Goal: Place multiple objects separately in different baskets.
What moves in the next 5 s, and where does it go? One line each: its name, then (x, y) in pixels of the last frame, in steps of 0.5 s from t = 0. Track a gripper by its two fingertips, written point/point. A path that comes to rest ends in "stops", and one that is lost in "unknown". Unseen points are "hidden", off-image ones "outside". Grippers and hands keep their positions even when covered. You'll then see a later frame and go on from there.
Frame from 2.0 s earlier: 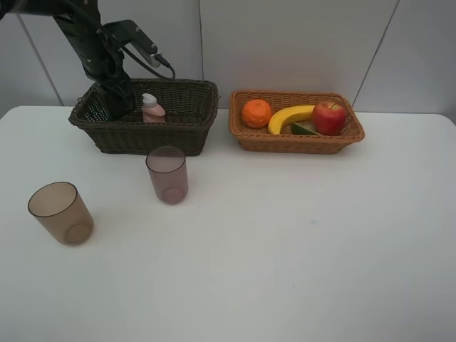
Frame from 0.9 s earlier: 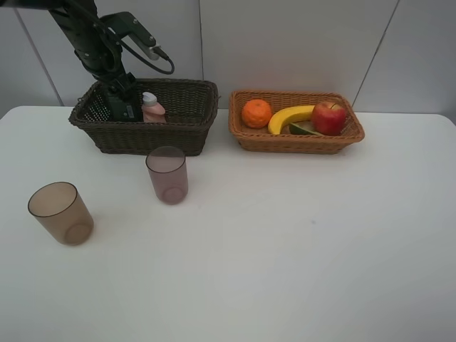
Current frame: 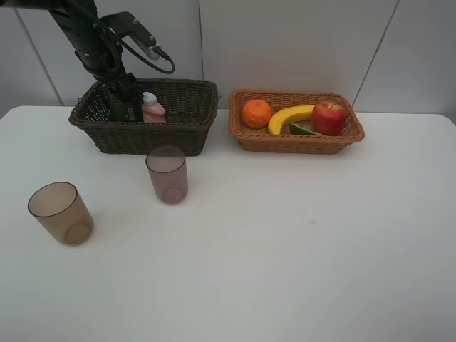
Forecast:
black robot gripper: (122, 93)/(130, 90) (118, 82)/(125, 79) (125, 82)/(132, 80) (142, 91)/(148, 88) (159, 99)/(165, 97) (160, 127)/(165, 125) (160, 155)/(166, 153) (163, 173)/(169, 171) (164, 178)/(174, 173) (163, 176)/(181, 167) (160, 173)/(182, 165)

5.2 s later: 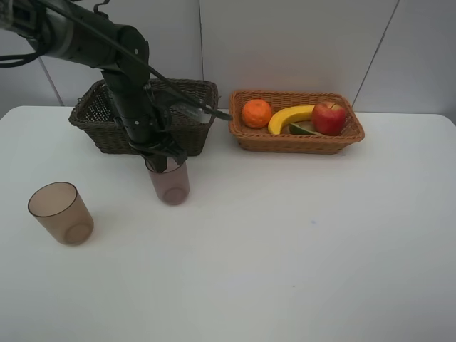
translucent purple cup: (169, 177) (167, 182) (168, 173) (177, 137) (188, 99) (185, 78) (179, 81) (180, 90) (182, 91) (182, 96) (178, 101)
black robot gripper: (160, 173)/(182, 165) (158, 177)/(181, 167) (158, 163)/(181, 154) (165, 126)/(190, 114) (172, 88)/(198, 70) (170, 72)/(194, 55) (169, 77)/(190, 68) (171, 85)/(190, 81) (172, 86)/(192, 83) (175, 88)/(191, 87) (179, 92)/(189, 90)

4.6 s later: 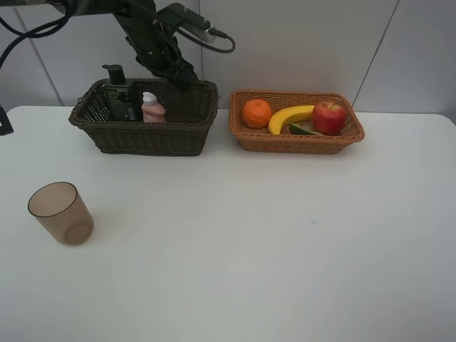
black robot gripper: (176, 88)/(190, 88) (181, 93)/(188, 91) (183, 96)/(189, 93) (179, 93)/(185, 90) (166, 89)/(172, 87) (154, 89)/(159, 87) (123, 108)/(129, 105) (82, 136)/(89, 134) (49, 179)/(57, 175) (54, 199)/(62, 195) (61, 206)/(71, 201)

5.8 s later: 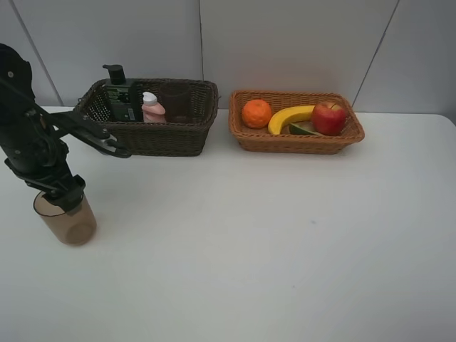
translucent brown cup: (66, 214) (67, 211) (68, 209) (68, 209) (57, 210) (56, 176) (64, 117) (69, 81) (92, 83) (110, 95) (120, 104)
black robot gripper: (67, 215)/(79, 209) (61, 209)/(77, 203) (57, 206)/(76, 199) (56, 207)/(76, 199) (46, 205)/(68, 194) (44, 170)/(68, 152) (50, 111)/(74, 91) (56, 76)/(79, 63) (80, 77)/(102, 72) (98, 88)/(118, 85) (108, 98)/(126, 93)

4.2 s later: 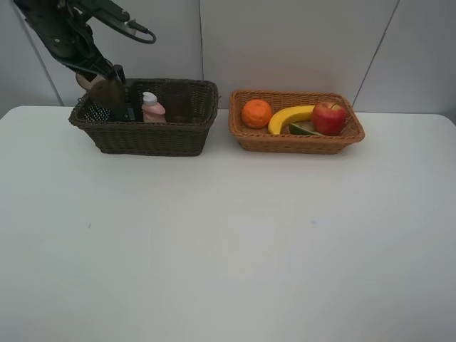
translucent brown cup: (103, 88) (113, 98) (121, 105) (122, 107) stops
black robot gripper: (90, 81)/(112, 78) (101, 91)/(120, 88) (108, 98)/(126, 94) (112, 102)/(127, 97) (119, 108)/(127, 104) (117, 105)/(123, 101) (101, 94)/(107, 90) (87, 80)/(92, 76) (67, 68)/(73, 64) outside outside

